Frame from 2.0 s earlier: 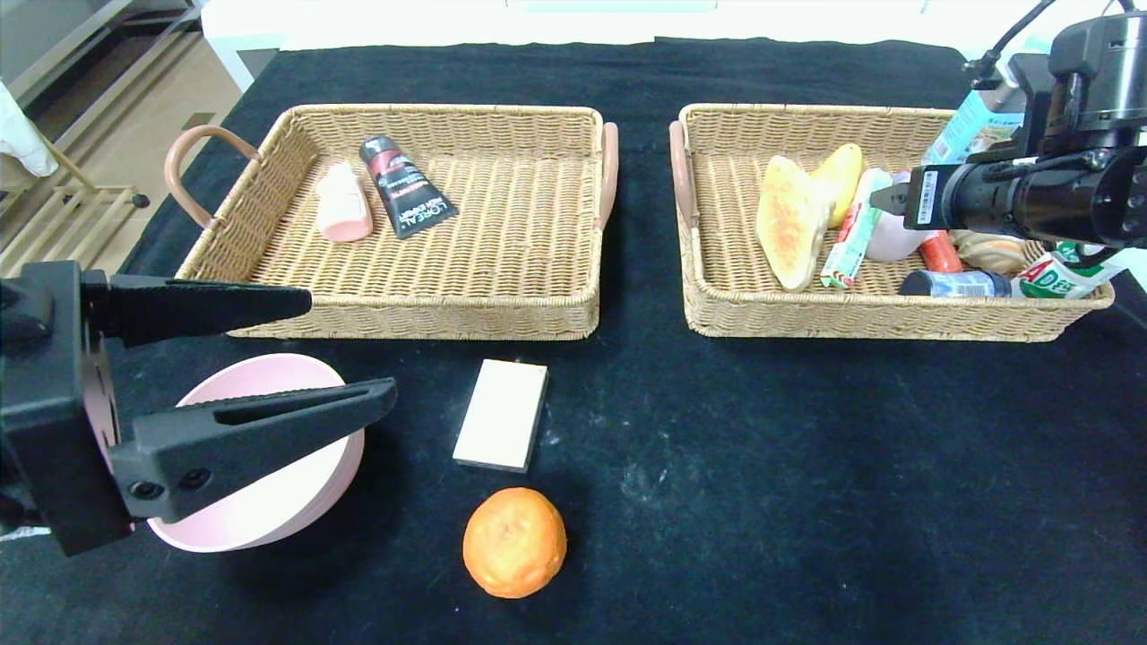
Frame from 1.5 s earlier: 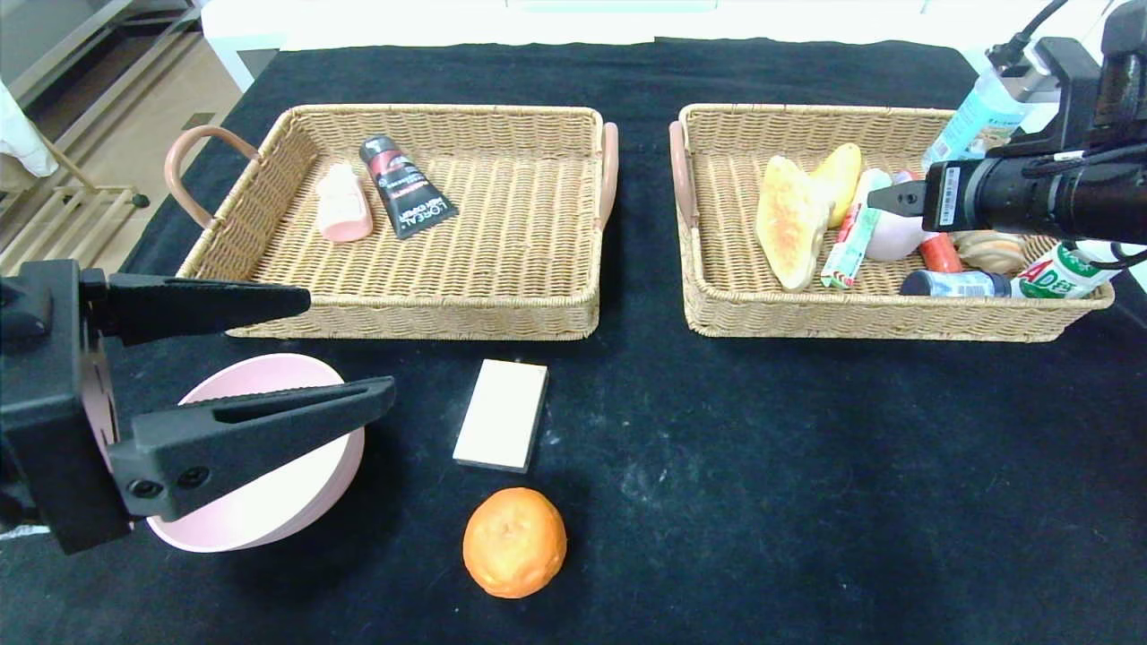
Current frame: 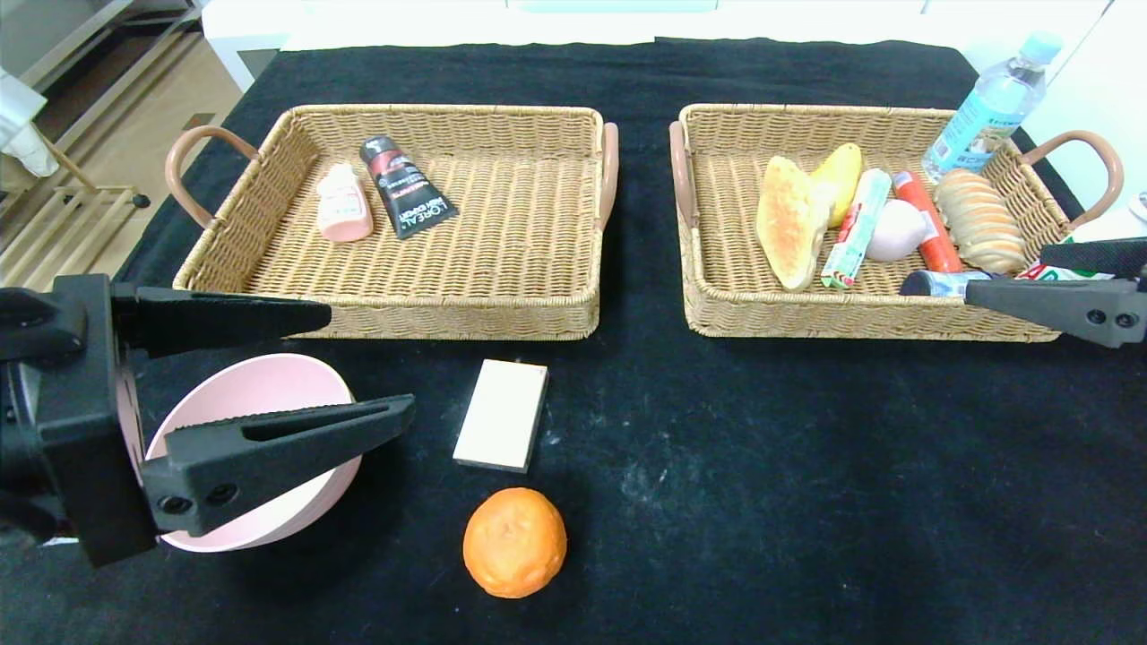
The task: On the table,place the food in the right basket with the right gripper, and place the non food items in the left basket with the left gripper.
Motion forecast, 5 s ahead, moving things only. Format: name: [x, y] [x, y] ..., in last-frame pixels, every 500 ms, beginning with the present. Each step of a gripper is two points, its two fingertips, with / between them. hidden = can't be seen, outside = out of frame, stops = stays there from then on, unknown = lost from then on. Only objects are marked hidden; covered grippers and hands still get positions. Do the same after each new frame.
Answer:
robot's left gripper: [340, 313]/[419, 410] [333, 308]/[415, 402] [325, 318]/[409, 409] [288, 356]/[380, 441] [243, 408]/[343, 493] [261, 424]/[361, 500] [278, 428]/[376, 496] [293, 439]/[391, 501] [298, 446]/[398, 503] [313, 456]/[383, 494] [344, 472]/[354, 478]
robot's right gripper: [982, 303]/[1047, 270] [1001, 354]/[1063, 315] [1002, 373]/[1065, 331] [1002, 376]/[1064, 333] [999, 380]/[1061, 337] [995, 385]/[1056, 341] stops

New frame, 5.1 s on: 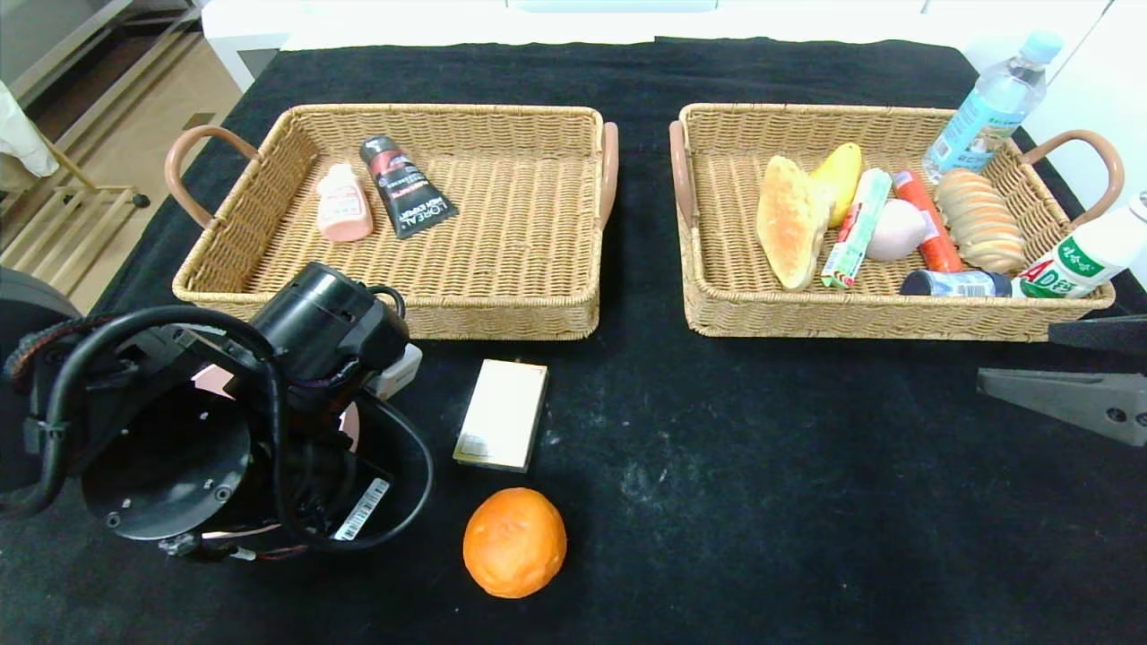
pink bowl: [253, 446] [250, 445] [240, 437] [214, 374] [222, 283] [285, 189] [357, 158] [396, 162] [417, 168] [439, 197] [439, 199]
robot's left gripper: [344, 472]/[354, 477] [343, 472]/[353, 477] [338, 461]/[347, 467] [326, 386]/[337, 391] [339, 303]/[351, 308] [393, 202]/[404, 207] [448, 176]/[457, 180] [478, 167]/[486, 171] [490, 166]/[498, 169] [468, 156]/[514, 177] [450, 145]/[522, 178]

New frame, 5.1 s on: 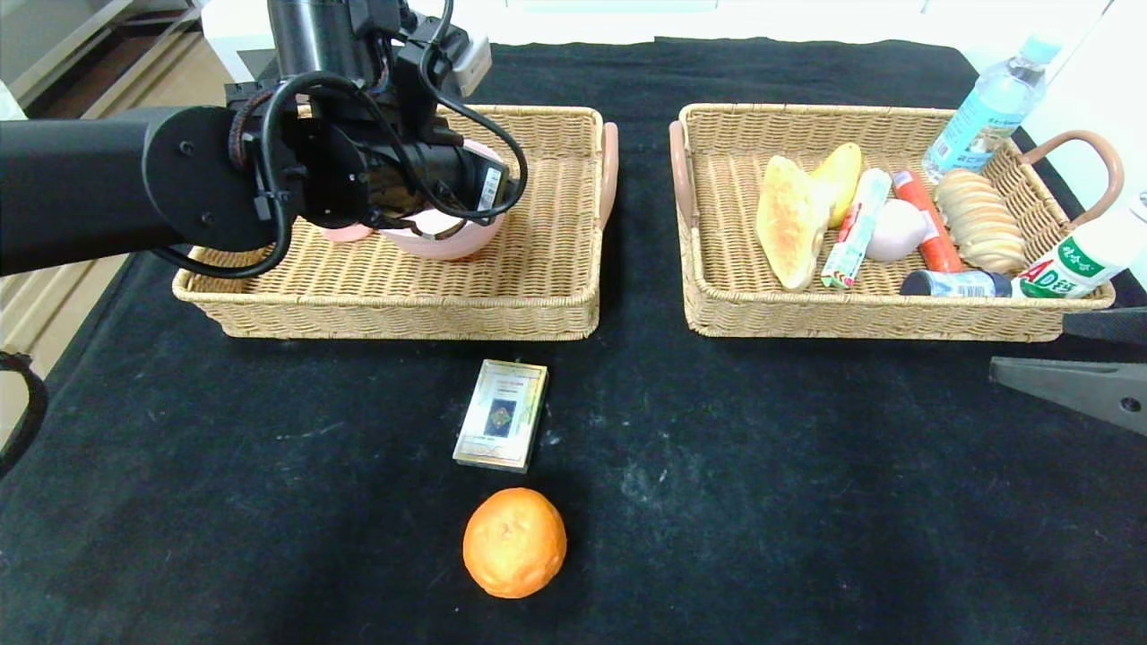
robot's left gripper: [448, 142]/[522, 176] [432, 136]/[517, 175] [406, 166]/[501, 203] [374, 224]/[479, 260] [385, 276]/[490, 317] [415, 342]/[525, 373] [444, 377]/[553, 397] [456, 393]/[561, 414] [458, 399]/[561, 419] stops

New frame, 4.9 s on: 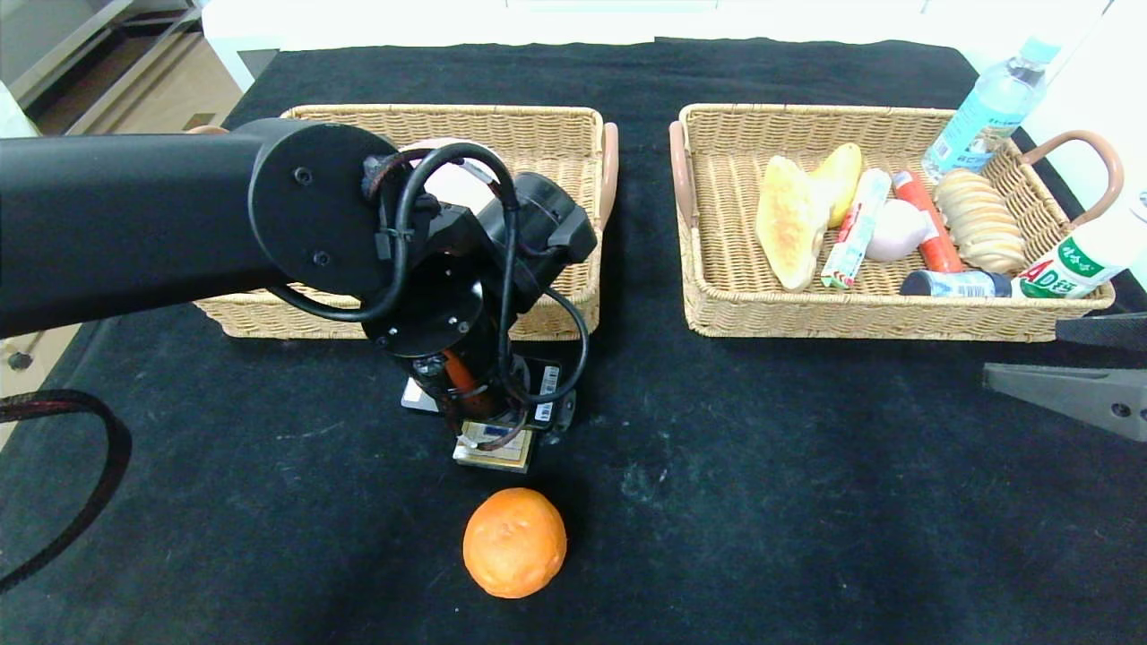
shiny card box: [502, 414] [502, 414] [503, 414] [495, 416] [470, 416] [435, 391] [412, 337] [397, 258] [395, 174] [400, 135] [413, 147]
robot's left gripper: [461, 405]/[563, 418] [461, 406]/[562, 418] [481, 409]/[541, 416] [478, 411]/[537, 419] [449, 409]/[511, 418] [411, 384]/[477, 394] [383, 331]/[453, 343] [369, 255]/[439, 266] [373, 165]/[439, 171] [383, 131]/[443, 133] [394, 144]/[449, 145]

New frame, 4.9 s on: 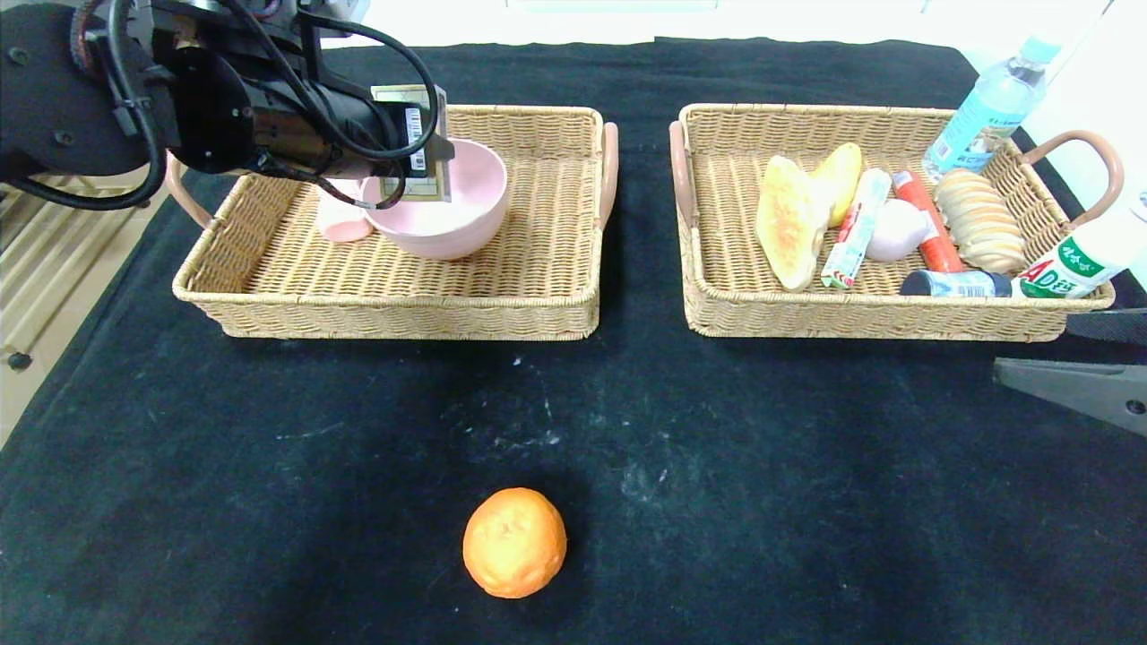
shiny card box: [410, 143] [427, 172] [441, 198] stops
robot's left gripper: [393, 142]/[448, 143] [397, 150]/[451, 150] [386, 148]/[462, 149] [379, 147]/[467, 149] [374, 155]/[467, 157] [370, 194]/[470, 203] [389, 246]/[493, 266] [430, 326]/[525, 386] [452, 403]/[519, 511] [480, 446]/[532, 578] [487, 479]/[532, 626]

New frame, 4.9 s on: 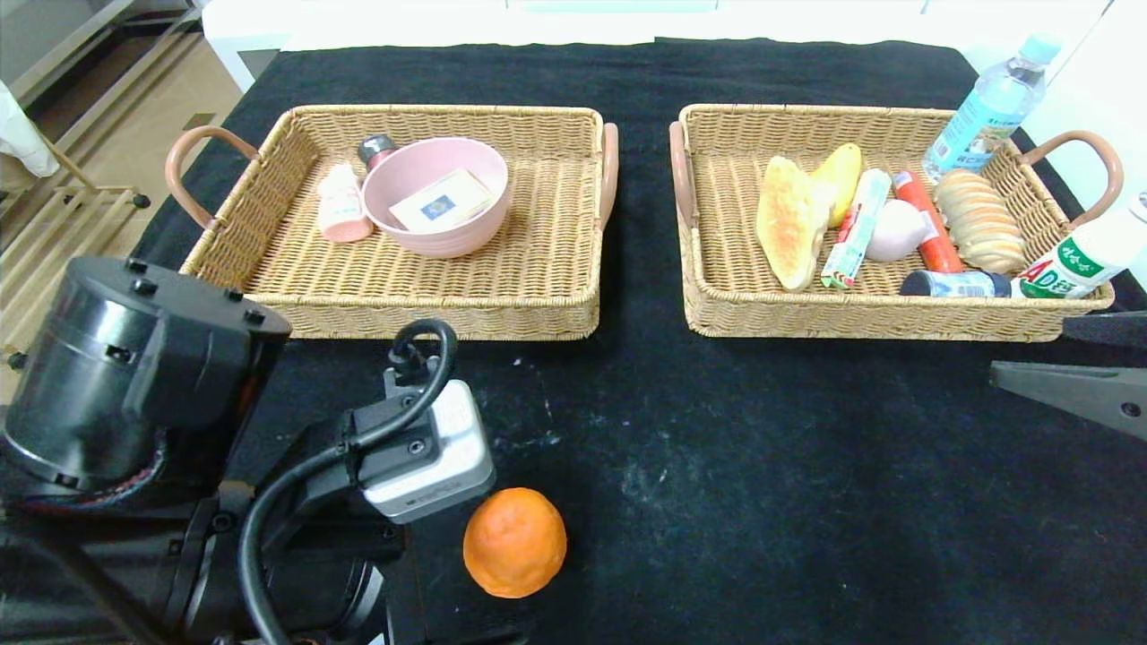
orange: [514, 541] [514, 541] [514, 541] [514, 541] [514, 541] [514, 541] [513, 536] [513, 535] [523, 513] [561, 419] [604, 306]
robot's left gripper: [489, 478]/[533, 626] [488, 475]/[533, 617] [503, 464]/[552, 595] [508, 475]/[555, 601] [508, 477]/[554, 597] [509, 478]/[556, 596] [516, 495]/[547, 576] [515, 496]/[546, 577] [525, 476]/[559, 555] [558, 384]/[607, 454] [608, 264]/[672, 318]

